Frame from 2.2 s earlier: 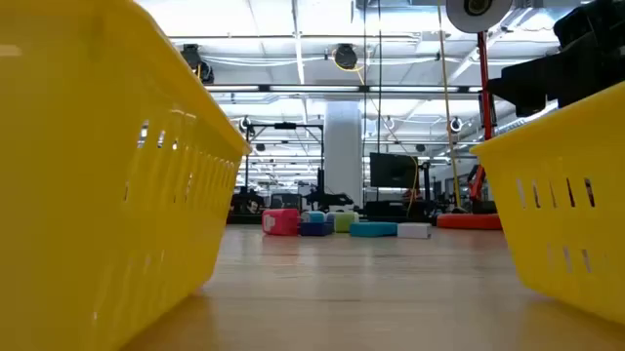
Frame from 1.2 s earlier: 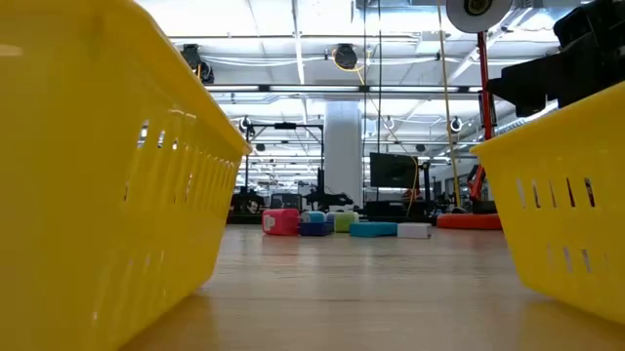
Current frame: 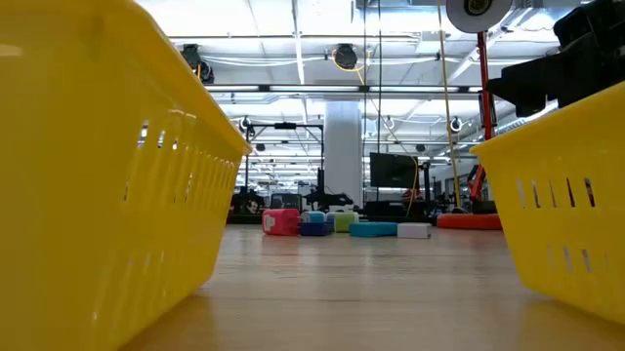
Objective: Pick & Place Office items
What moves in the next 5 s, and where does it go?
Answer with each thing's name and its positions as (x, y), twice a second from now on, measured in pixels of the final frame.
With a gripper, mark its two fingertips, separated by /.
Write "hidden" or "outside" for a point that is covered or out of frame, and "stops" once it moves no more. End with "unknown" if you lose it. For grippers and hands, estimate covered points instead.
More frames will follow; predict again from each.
black robot gripper: (502, 72)/(487, 86) (502, 72)/(487, 86) (502, 72)/(487, 86) (502, 72)/(487, 86) (502, 72)/(487, 86) (502, 71)/(487, 86) (496, 68)/(484, 89) (483, 87)/(475, 112) (459, 148)/(453, 163) (428, 202)/(423, 202) (402, 220)/(398, 220)

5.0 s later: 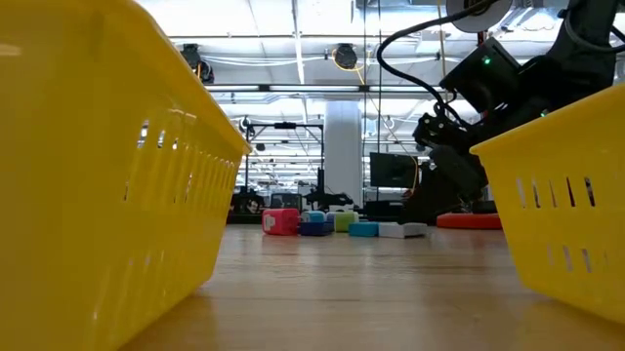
small white box: (402, 230) (420, 233) (437, 236) (441, 237) (435, 236) (430, 236) (435, 221) (446, 197) (466, 197) (470, 105) hidden
black robot gripper: (402, 220)/(398, 220) (421, 210)/(414, 211) (440, 199)/(429, 202) (449, 206)/(435, 204) (453, 223)/(434, 215) (456, 241)/(434, 225) (455, 225)/(440, 213) (458, 201)/(453, 193) (477, 202)/(473, 197) (486, 118)/(477, 105) outside

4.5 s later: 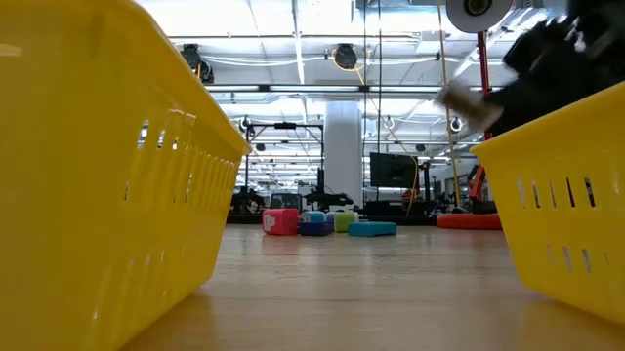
black robot gripper: (486, 118)/(477, 105) outside outside outside outside outside outside outside outside (483, 108)/(482, 106) (461, 122)/(463, 123)

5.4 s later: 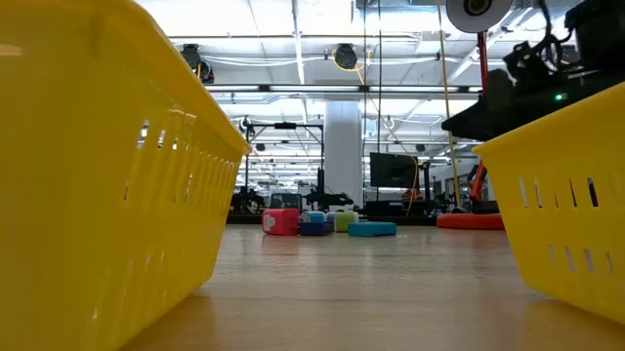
teal box with a label: (372, 229) (372, 229) (372, 229) (372, 229) (372, 229) (358, 221) stops
black robot gripper: (442, 126)/(452, 132) (443, 130)/(454, 135) (424, 134)/(433, 142) (404, 164)/(404, 168) (391, 208)/(381, 204) (381, 228)/(378, 213) (377, 204)/(372, 198) (370, 205)/(364, 201) (364, 212)/(357, 208) (365, 214)/(360, 210) (366, 217)/(363, 213)

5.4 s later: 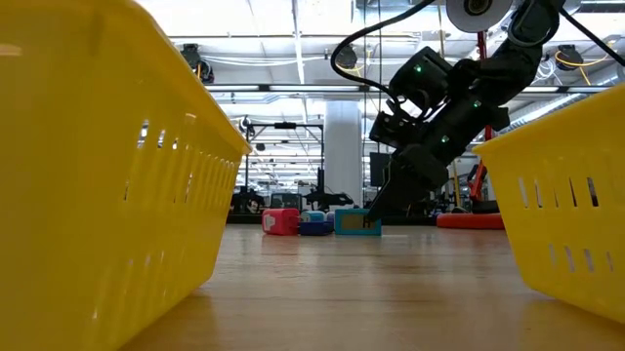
teal box with a label: (358, 221) (358, 221) (358, 221) (358, 221) (358, 221) (358, 221) (358, 221) (358, 221) (360, 205) (362, 178) (364, 156)
black robot gripper: (367, 218)/(365, 214) (367, 218)/(365, 214) (367, 218)/(365, 214) (367, 218)/(365, 214) (372, 221)/(369, 216) (370, 219)/(368, 215) (366, 216)/(365, 214) (366, 216)/(365, 214) (368, 201)/(367, 198) (370, 174)/(369, 171) (372, 153)/(371, 150)

